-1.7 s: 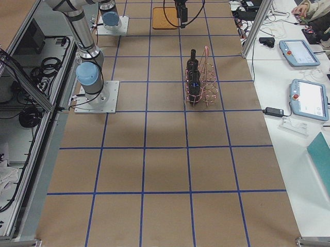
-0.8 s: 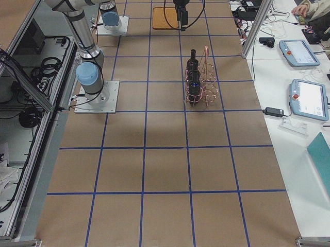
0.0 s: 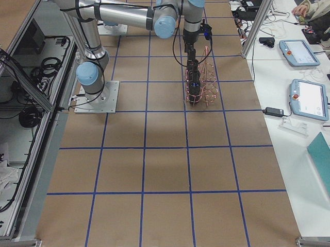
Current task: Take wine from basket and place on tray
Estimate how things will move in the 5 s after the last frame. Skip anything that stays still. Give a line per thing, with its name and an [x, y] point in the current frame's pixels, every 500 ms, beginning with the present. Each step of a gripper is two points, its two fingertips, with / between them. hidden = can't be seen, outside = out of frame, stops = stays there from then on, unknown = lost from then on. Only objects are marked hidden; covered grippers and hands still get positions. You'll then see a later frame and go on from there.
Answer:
dark wine bottle: [193, 79] [193, 79] [193, 79] [193, 79] [194, 79] [194, 74] [191, 59] [183, 50] [175, 40] [171, 35] [172, 36]
robot's right gripper: [186, 52]/[189, 62] [190, 56]/[193, 66] [192, 61]/[195, 69] [194, 62]/[196, 70] [194, 65]/[196, 69] [196, 61]/[197, 65] [190, 37]/[191, 41] [171, 19]/[171, 23] [170, 15]/[169, 18] [170, 22]/[170, 25] [171, 24]/[171, 27]

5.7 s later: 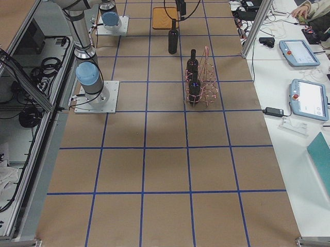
dark wine bottle: [173, 39] [173, 39] [173, 39] [173, 39] [172, 36] [169, 29] [164, 13] [163, 7] [163, 4] [165, 7] [166, 7]
robot's left gripper: outside outside [176, 11]/[178, 17] [173, 20]/[175, 27] [173, 24]/[174, 27] [170, 15]/[171, 18] [164, 1]/[164, 3] outside outside stops
robot's right gripper: [178, 12]/[182, 20] [181, 17]/[185, 26] [176, 23]/[180, 32] [174, 24]/[178, 34] [173, 25]/[177, 34] [172, 25]/[175, 34] [171, 25]/[173, 34] [172, 26]/[173, 36] [172, 30]/[173, 39] [170, 31]/[171, 41] [170, 28]/[171, 38]

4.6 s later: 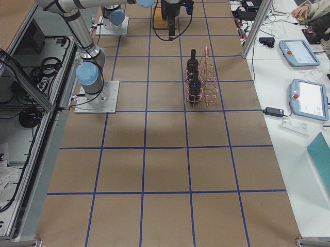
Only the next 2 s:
robot's right gripper: [170, 30]/[171, 40] [170, 27]/[172, 37] [175, 27]/[177, 37] stops

